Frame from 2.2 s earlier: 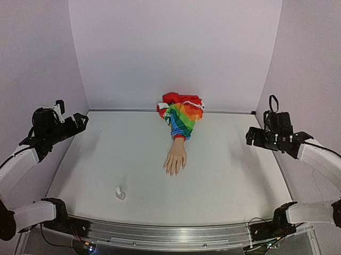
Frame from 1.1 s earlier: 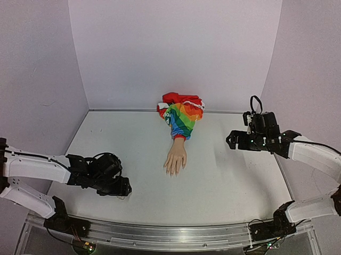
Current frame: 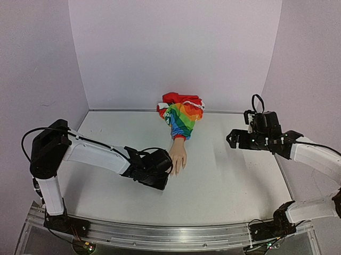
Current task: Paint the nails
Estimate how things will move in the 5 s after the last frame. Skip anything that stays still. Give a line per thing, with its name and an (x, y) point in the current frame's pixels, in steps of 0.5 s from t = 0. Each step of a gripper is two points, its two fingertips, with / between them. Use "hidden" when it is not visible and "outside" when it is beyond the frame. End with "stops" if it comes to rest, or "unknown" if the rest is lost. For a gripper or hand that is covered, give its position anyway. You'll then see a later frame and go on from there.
clear nail polish bottle: hidden hidden hidden hidden (162, 185) (164, 185) (170, 184) (173, 180) (165, 174) (162, 171) (161, 171)
left gripper: (163, 189)/(160, 187) (167, 189)/(170, 182) (136, 159)/(135, 156) (133, 158)/(132, 155) (132, 160)/(131, 157) (135, 161)/(134, 159) (147, 170)/(145, 166) (163, 185)/(161, 173) (168, 182)/(163, 169) (168, 177)/(162, 168) (166, 176)/(161, 168)
right gripper: (226, 139)/(228, 137) (206, 160)/(207, 157) (158, 183)/(160, 180) (157, 185)/(157, 180) (160, 185)/(157, 179) (163, 183)/(160, 178) (170, 179)/(170, 175) (174, 174)/(174, 171) (167, 169)/(167, 166) (165, 167)/(166, 164) (164, 166)/(165, 164)

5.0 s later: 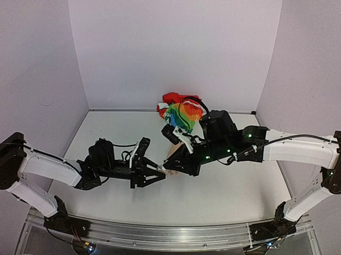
clear nail polish bottle: (161, 171) (159, 162) (157, 152) (154, 142) (153, 140) (151, 139) (149, 139) (150, 140) (153, 147) (154, 151) (151, 143)
white brush cap: (166, 163) (164, 154) (161, 143) (159, 132) (157, 131) (154, 131) (151, 131) (155, 131) (157, 137) (156, 142) (155, 135)
left gripper: (166, 176)/(161, 168) (164, 166)/(159, 160) (162, 154)/(156, 149) (160, 142)/(153, 139) (160, 141)/(152, 137) (157, 141)/(150, 137) (155, 142)/(149, 137) (156, 142)/(150, 138) (159, 150)/(153, 145) (159, 156)/(154, 148) (157, 148)/(151, 141)
right gripper: (164, 166)/(165, 164) (161, 156)/(162, 154) (157, 144)/(158, 141) (154, 132)/(155, 129) (155, 134)/(156, 131) (158, 138)/(158, 135) (160, 141)/(160, 139) (154, 134)/(154, 131) (152, 139)/(153, 135) (155, 150)/(157, 142) (154, 145)/(158, 136)

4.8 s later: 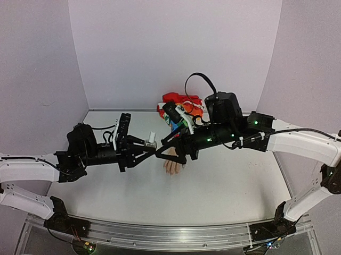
clear nail polish bottle: (150, 145) (153, 142) (152, 141) (151, 159) (146, 141) (150, 140) (151, 140) (151, 145) (145, 142) (145, 140) (149, 147)
white brush cap: (152, 137) (158, 133) (155, 132) hidden (147, 130) (153, 131) (155, 131) (151, 137) (146, 134) (146, 131) (148, 138)
left gripper: (156, 150)/(150, 143) (159, 144)/(152, 139) (159, 142)/(151, 138) (156, 165)/(151, 157) (152, 145)/(146, 139) (156, 141)/(149, 137) (158, 142)/(150, 138) (157, 150)/(150, 144) (151, 146)/(144, 140) (152, 142)/(145, 138) (155, 151)/(149, 145)
right gripper: (156, 155)/(162, 141) (153, 134)/(153, 131) (150, 132)/(150, 129) (148, 152)/(148, 147) (149, 140)/(150, 137) (148, 132)/(149, 129) (149, 132)/(149, 129) (149, 139)/(150, 135) (150, 137)/(150, 135) (144, 132)/(144, 130) (142, 139)/(143, 135)

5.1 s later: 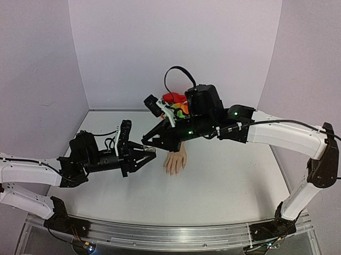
clear nail polish bottle: (150, 149) (149, 159) (147, 141) (147, 140) (148, 146) (148, 149) (144, 139) (143, 142) (144, 153) (142, 149) (142, 144)
white brush cap: (149, 140) (150, 151) (148, 132) (148, 132) (150, 138) (148, 142) (146, 131) (145, 134) (145, 146) (143, 142) (143, 137)
left gripper: (156, 155)/(150, 148) (154, 166)/(149, 157) (153, 145)/(146, 139) (154, 143)/(147, 138) (154, 151)/(148, 144) (154, 155)/(148, 147) (152, 142)/(144, 137) (151, 146)/(143, 140) (152, 161)/(144, 151) (149, 156)/(142, 147) (149, 148)/(142, 141)
right gripper: (142, 142)/(143, 138) (147, 172)/(151, 145) (142, 142)/(150, 132) (142, 132)/(142, 129) (143, 145)/(146, 135) (143, 155)/(148, 138) (144, 132)/(145, 130) (140, 138)/(142, 131) (140, 156)/(146, 141) (140, 154)/(146, 143) (139, 142)/(141, 138)

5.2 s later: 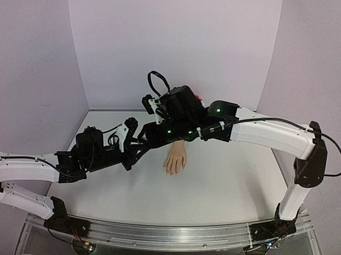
clear nail polish bottle: (143, 143) (147, 152) (147, 150) (145, 145) (144, 145) (146, 150) (149, 158) (150, 163) (150, 162) (150, 161) (139, 147)
white brush cap: (144, 137) (147, 144) (148, 142) (147, 139) hidden (150, 145) (150, 150) (151, 152) (153, 147) (155, 144) (170, 146)
left gripper: (150, 147)/(143, 140) (154, 156)/(147, 149) (154, 155)/(147, 148) (152, 150)/(145, 144) (151, 148)/(143, 142) (153, 154)/(146, 147) (156, 164)/(149, 156) (156, 169)/(150, 160) (156, 168)/(150, 159) (156, 168)/(150, 158) (146, 152)/(139, 145)
right gripper: (138, 139)/(139, 135) (143, 149)/(145, 143) (145, 152)/(149, 146) (141, 145)/(144, 141) (139, 139)/(140, 136) (142, 144)/(144, 141) (145, 153)/(147, 148) (147, 156)/(149, 150) (149, 152)/(151, 146) (151, 149)/(153, 143) (166, 148)/(168, 144)

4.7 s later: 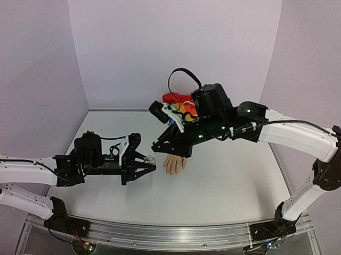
clear nail polish bottle: (150, 161) (134, 140) (123, 120) (120, 118) stops
white brush cap: (156, 144) (177, 147) hidden hidden hidden hidden hidden hidden hidden hidden hidden
left gripper: (156, 167)/(150, 158) (141, 144)/(133, 139) (131, 125)/(122, 120) (127, 122)/(119, 118) stops
right gripper: (152, 149)/(154, 143) (174, 148)/(174, 144) (177, 162)/(177, 158) (175, 169)/(175, 165) (175, 169)/(174, 166) (175, 169)/(174, 166) stops

